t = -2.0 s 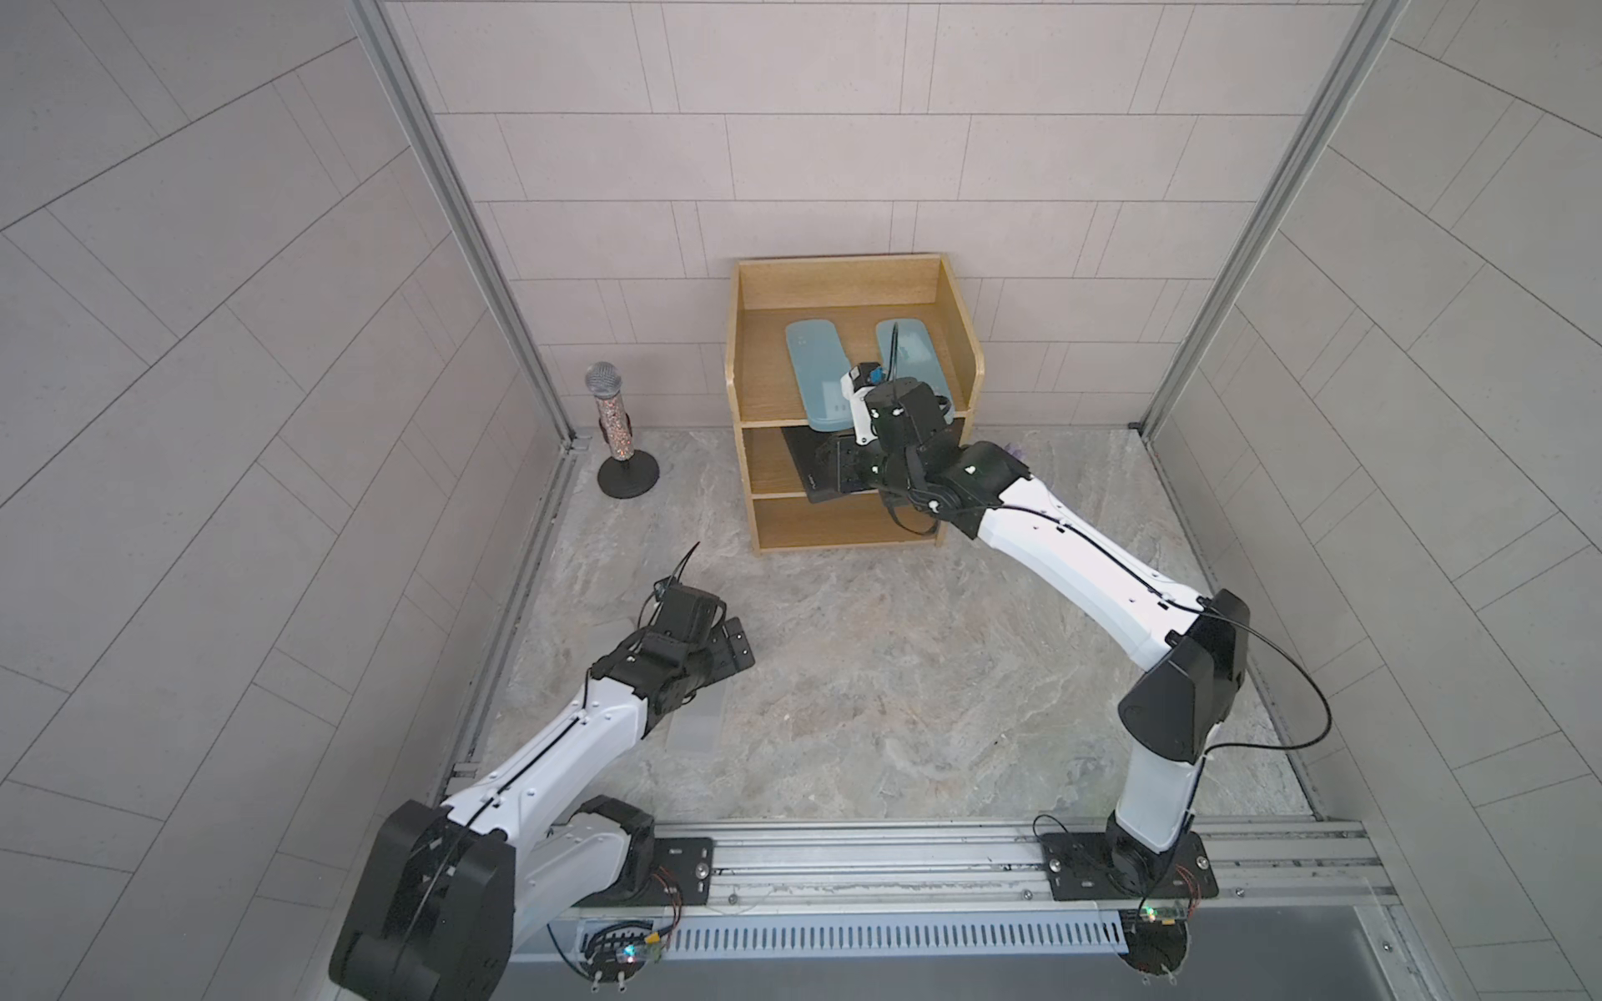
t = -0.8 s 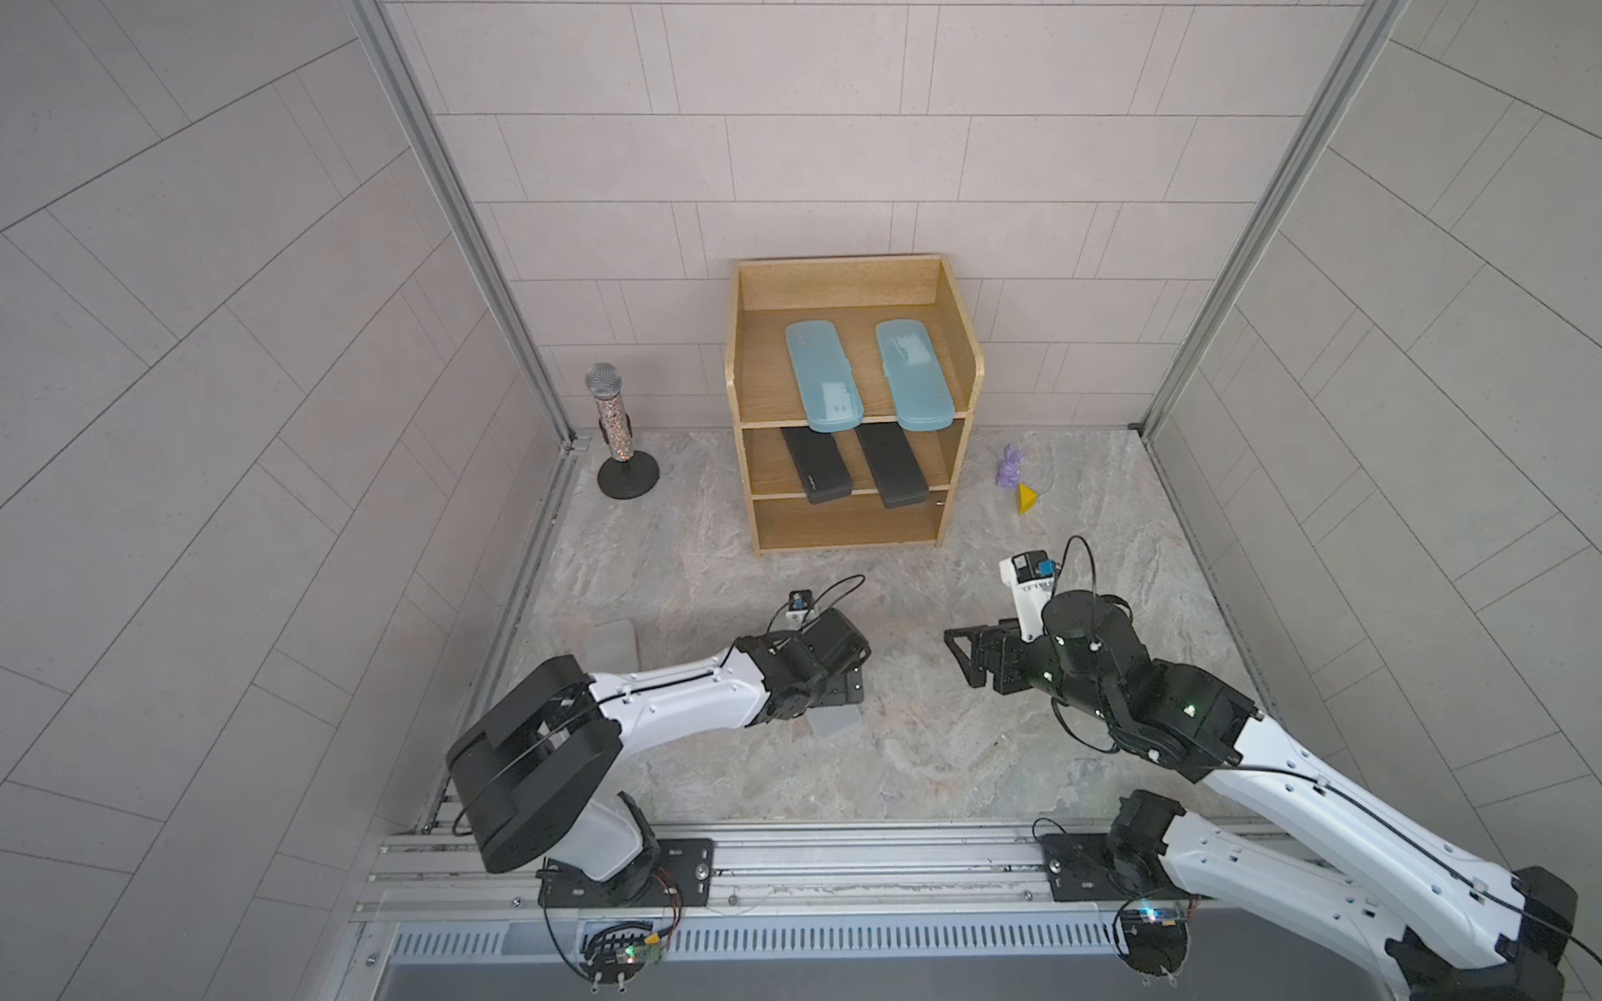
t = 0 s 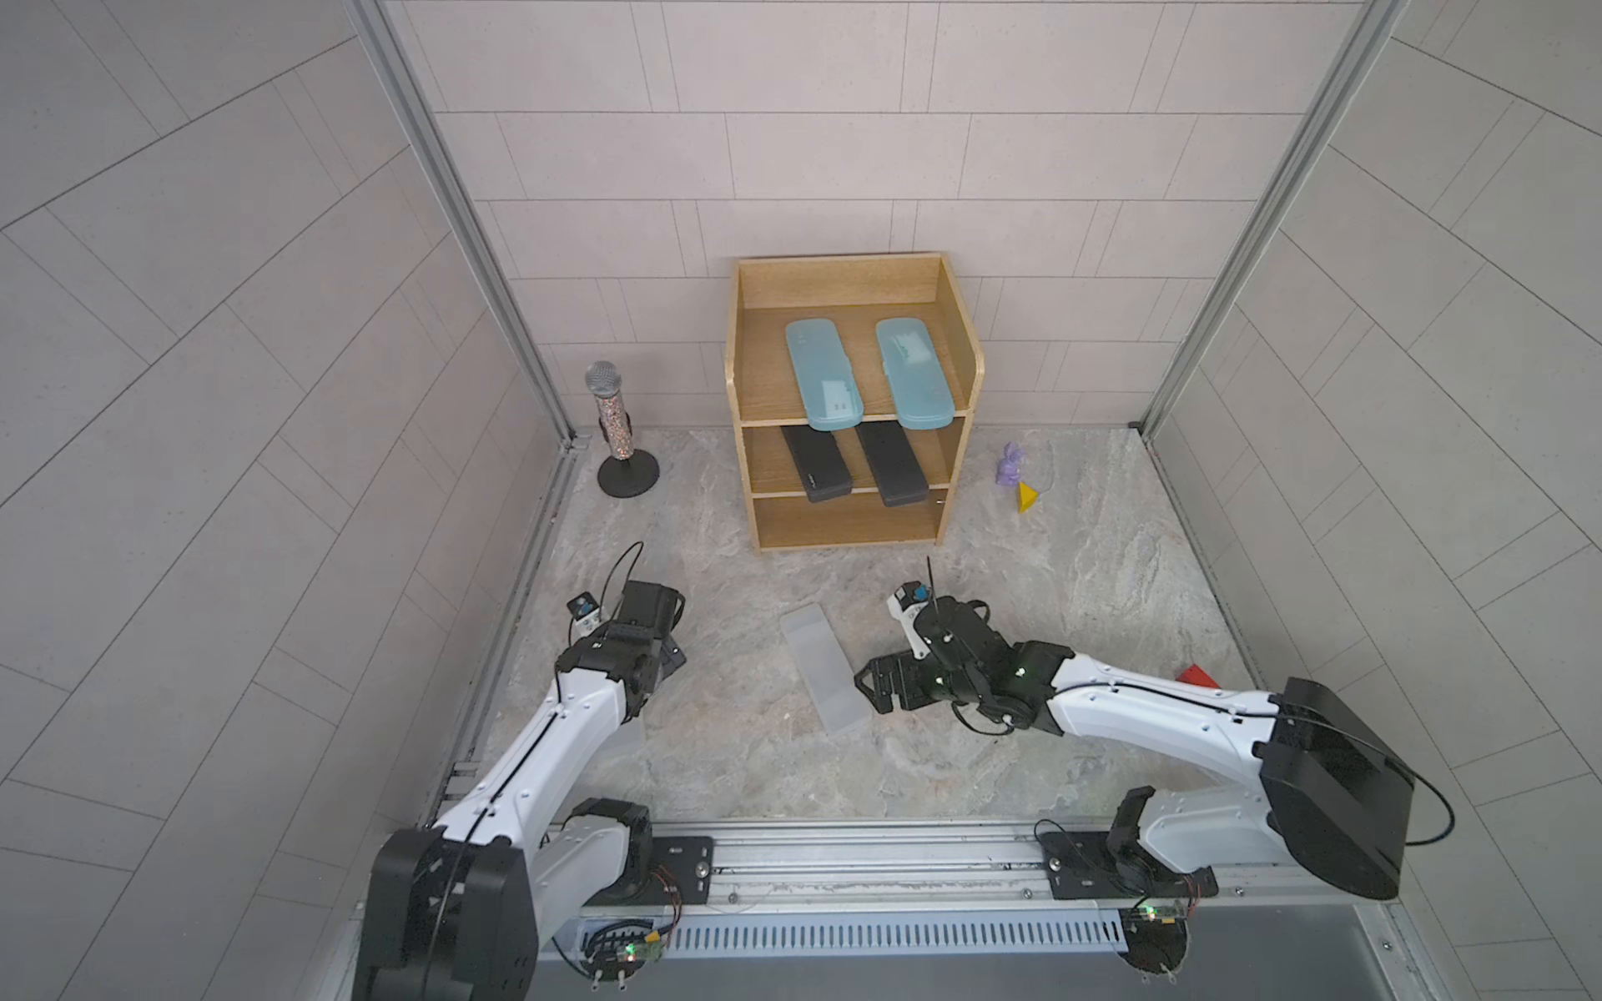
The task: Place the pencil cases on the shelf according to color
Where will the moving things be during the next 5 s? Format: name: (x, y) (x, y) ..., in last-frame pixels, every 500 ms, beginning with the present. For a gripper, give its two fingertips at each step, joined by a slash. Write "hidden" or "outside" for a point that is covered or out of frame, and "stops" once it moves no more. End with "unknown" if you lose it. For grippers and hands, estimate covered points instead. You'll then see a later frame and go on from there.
translucent white pencil case: (824, 668) (824, 668) (824, 668) (824, 668) (824, 668) (824, 668) (856, 673) (906, 598) (881, 536) stops
translucent white pencil case: (613, 683) (628, 691) (671, 662) (690, 651) stops
left gripper: (658, 636)/(681, 663) (658, 636)/(683, 668) (712, 641)/(730, 675) (744, 664)/(757, 701) (729, 653)/(745, 691) (711, 642)/(728, 680) (711, 641)/(728, 678) (716, 628)/(736, 668) stops
right gripper: (879, 711)/(856, 673) (859, 723)/(836, 688) (866, 720)/(847, 681) (850, 728)/(835, 686) (831, 750)/(816, 708) (822, 749)/(809, 711) (854, 746)/(849, 711) (899, 676)/(906, 646) (871, 606)/(881, 578) (869, 583)/(879, 556) (871, 596)/(879, 558)

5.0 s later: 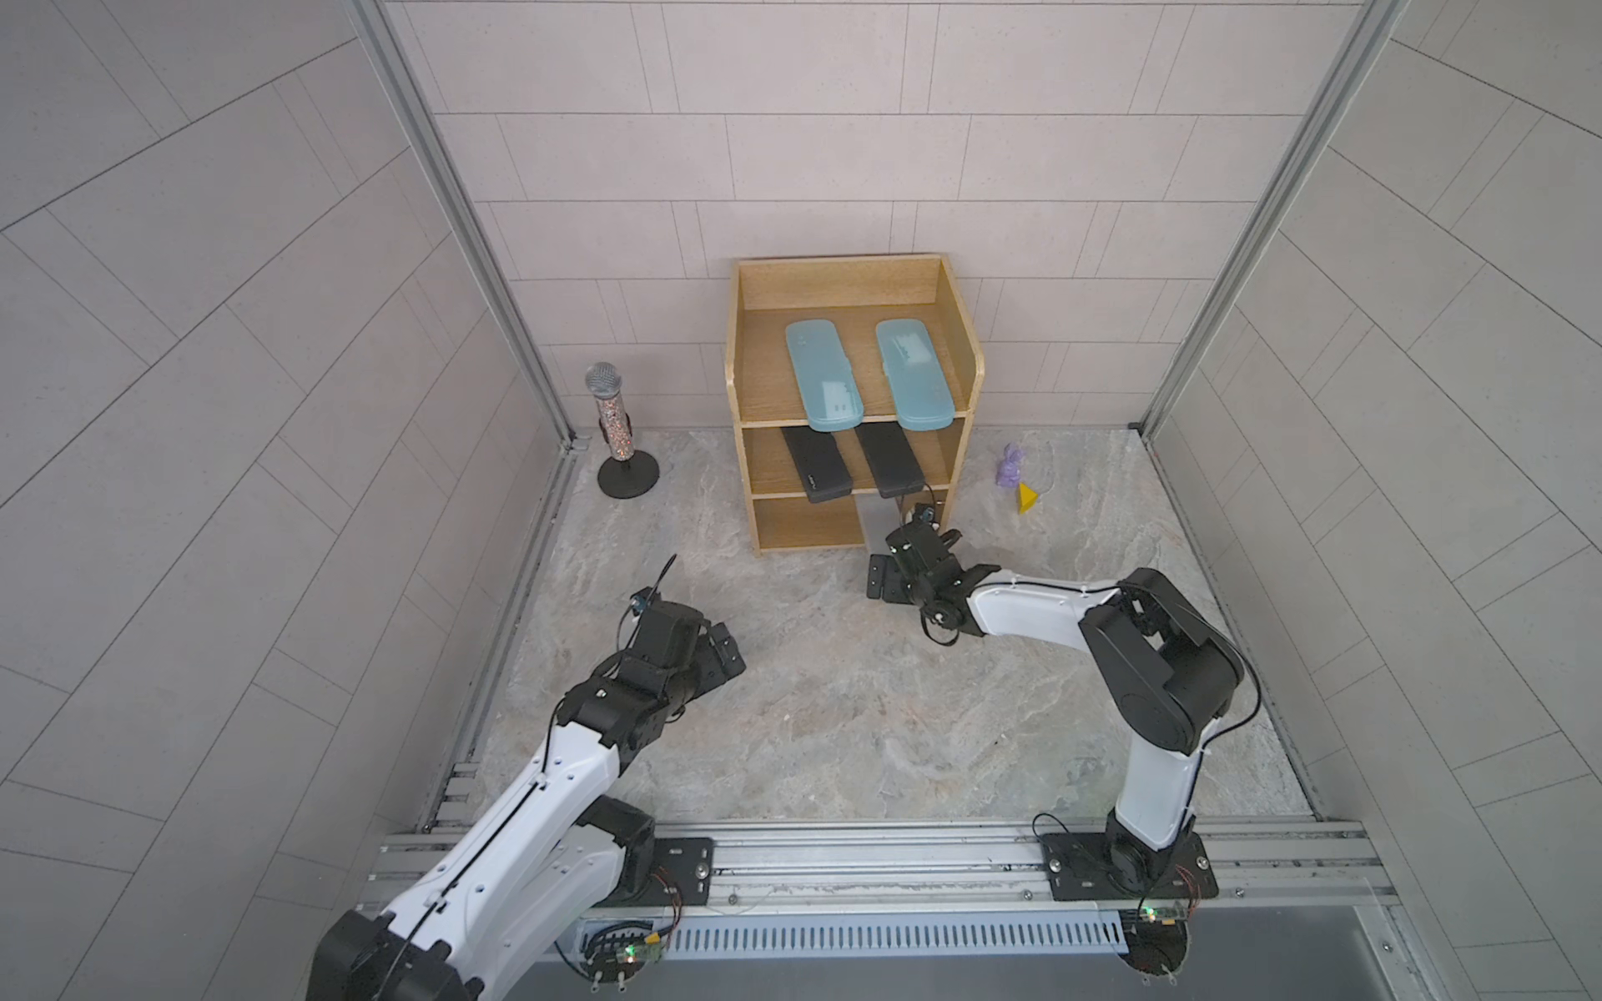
translucent white pencil case: (691, 651) (692, 650) (706, 644) (713, 641) (713, 641) (713, 641) (724, 642) (776, 649) (804, 587) (803, 549) (804, 531)
left gripper: (721, 628)/(741, 671) (720, 626)/(740, 663) (752, 627)/(767, 663) (781, 648)/(793, 683) (751, 642)/(765, 686) (661, 629)/(689, 664) (651, 631)/(682, 666) (655, 635)/(685, 670) (676, 628)/(702, 665) (685, 624)/(710, 663) (689, 621)/(714, 661)
right gripper: (871, 596)/(879, 558) (897, 642)/(898, 601) (942, 700)/(929, 651) (953, 727)/(934, 677) (881, 710)/(866, 665) (758, 699)/(742, 659) (743, 715)/(725, 675) (781, 722)/(772, 684) (802, 667)/(807, 636) (782, 617)/(791, 587) (776, 593)/(788, 563)

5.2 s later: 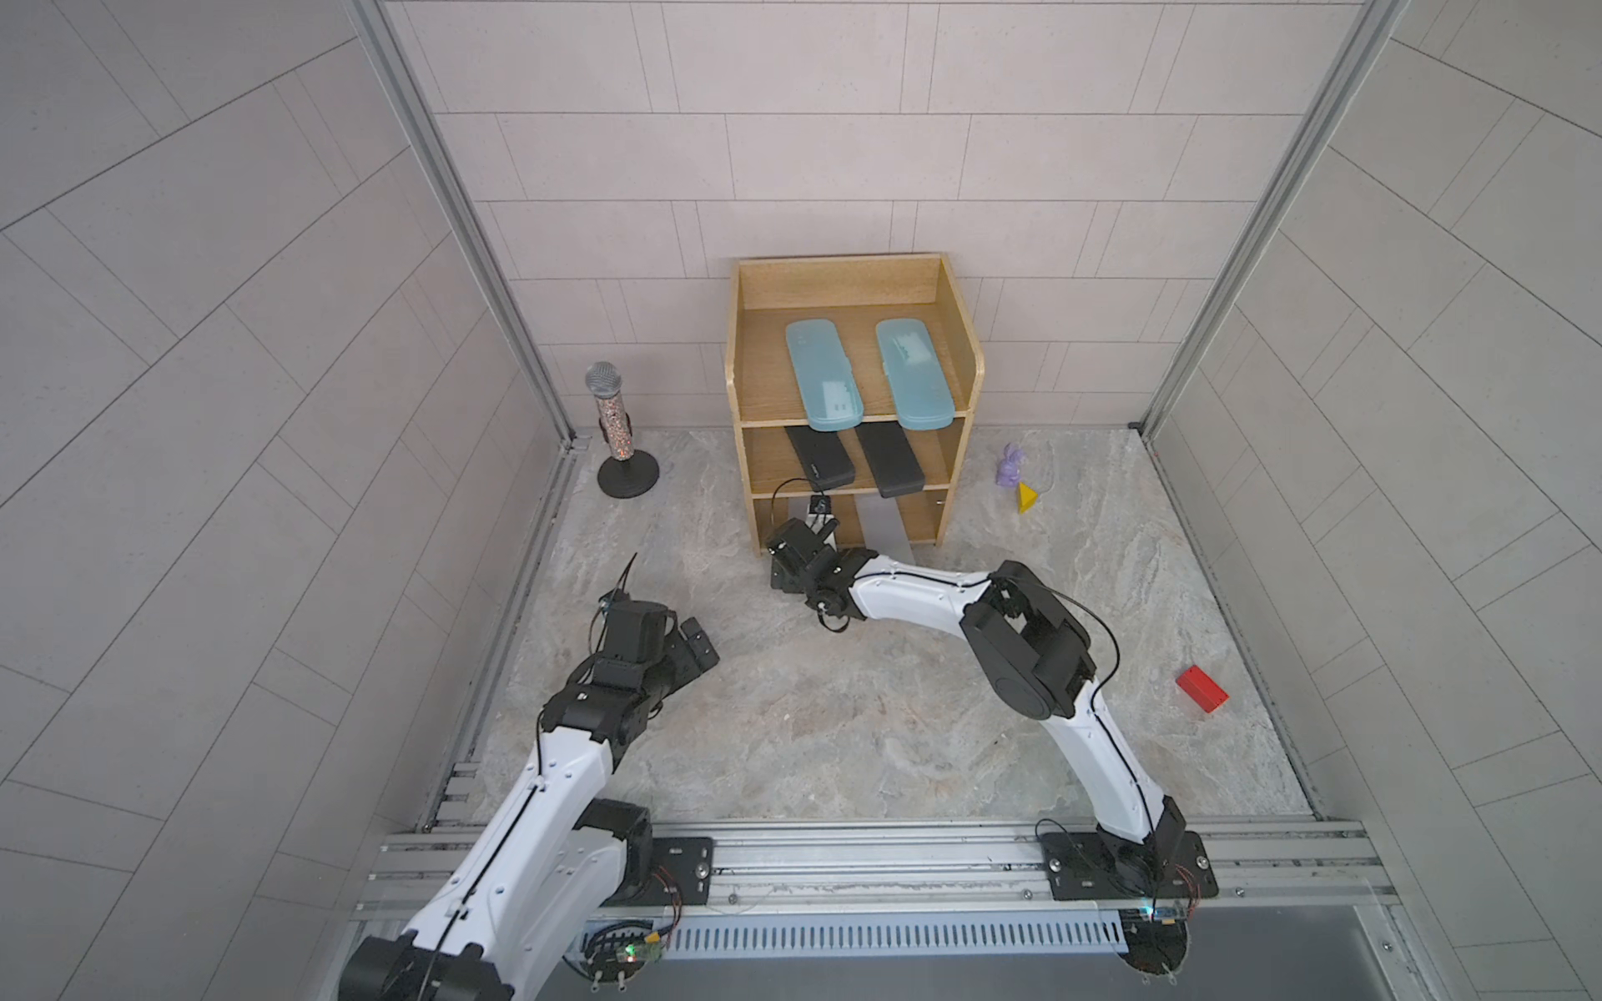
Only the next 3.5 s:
left gripper: (691, 621)/(716, 661) (686, 621)/(711, 663) (696, 598)/(721, 641) (658, 597)/(705, 616) (621, 596)/(689, 592) (583, 596)/(673, 568) (593, 581)/(681, 561) (606, 578)/(693, 563)
right gripper: (776, 586)/(789, 556) (773, 621)/(781, 581) (861, 618)/(959, 606) (925, 606)/(1022, 603) (990, 593)/(1086, 601) (1054, 581)/(1149, 598) (1044, 561)/(1139, 578) (1044, 563)/(1139, 581)

